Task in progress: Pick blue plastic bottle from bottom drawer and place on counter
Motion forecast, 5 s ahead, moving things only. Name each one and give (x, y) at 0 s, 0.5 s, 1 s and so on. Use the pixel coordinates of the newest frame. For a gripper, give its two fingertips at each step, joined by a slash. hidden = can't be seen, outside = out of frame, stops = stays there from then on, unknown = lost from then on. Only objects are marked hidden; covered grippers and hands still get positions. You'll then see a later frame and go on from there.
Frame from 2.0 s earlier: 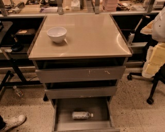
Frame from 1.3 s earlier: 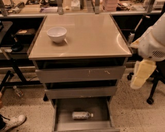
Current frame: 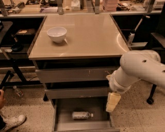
robot gripper: (109, 111)/(107, 77) (102, 119)/(101, 88) (101, 121)/(100, 91) (97, 121)/(96, 93) (94, 122)/(93, 96) (93, 123)/(92, 99) (92, 122)/(91, 99) (91, 125)/(91, 102) (89, 125)/(90, 103) (88, 126)/(88, 105) (86, 127)/(86, 106)

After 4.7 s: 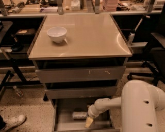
clear plastic bottle with blue-white label: (82, 115) (82, 115) (82, 115) (82, 115) (82, 115) (82, 115) (82, 115) (82, 115) (82, 115) (80, 116) (77, 117)
robot gripper: (87, 127)/(87, 106) (85, 127)/(86, 106) (84, 126)/(85, 106) (83, 125)/(86, 106) (84, 124)/(87, 105) (84, 123)/(89, 105) (84, 123)/(90, 105) (84, 124)/(90, 106) (82, 127)/(88, 109) (80, 127)/(85, 110) (79, 125)/(82, 112)

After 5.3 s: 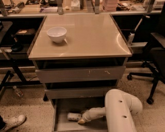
clear plastic bottle with blue-white label: (77, 117) (77, 117) (77, 118) (77, 115) (78, 114) (79, 114) (80, 114) (83, 112) (82, 112) (83, 109) (83, 106)
robot gripper: (79, 122)/(82, 113) (79, 122)/(82, 113) (79, 123)/(82, 113) (80, 121)/(83, 111) (80, 120)/(84, 110) (81, 121)/(85, 111) (82, 121)/(86, 111) (85, 120)/(90, 109) (85, 119)/(90, 108) (85, 116)/(90, 105) (85, 114)/(91, 102)

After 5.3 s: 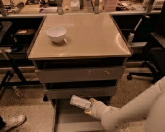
clear plastic bottle with blue-white label: (83, 103) (86, 98) (89, 90) (92, 80) (92, 78) (94, 74) (97, 67) (98, 61) (98, 54) (97, 48) (95, 41)
robot gripper: (86, 112)/(91, 100) (88, 106)/(95, 94) (91, 99)/(98, 86) (94, 90)/(102, 77) (95, 88)/(102, 74) (96, 85)/(104, 71) (99, 77)/(107, 63) (100, 71)/(108, 57) (101, 64)/(109, 51) (100, 58)/(108, 44) (98, 51)/(106, 37)

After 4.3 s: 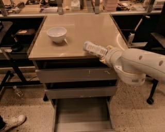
clear plastic bottle with blue-white label: (98, 50) (96, 44) (93, 36) (90, 30) (90, 30) (89, 33) (89, 36) (89, 38) (90, 39) (90, 39) (93, 37)
robot gripper: (100, 60)/(108, 47) (99, 53)/(107, 39) (96, 46)/(105, 32) (93, 40)/(102, 26) (93, 40)/(102, 26) (92, 42)/(100, 29) (92, 44)/(100, 32) (93, 47)/(100, 35) (93, 47)/(100, 35) (93, 47)/(100, 35) (93, 47)/(101, 33)

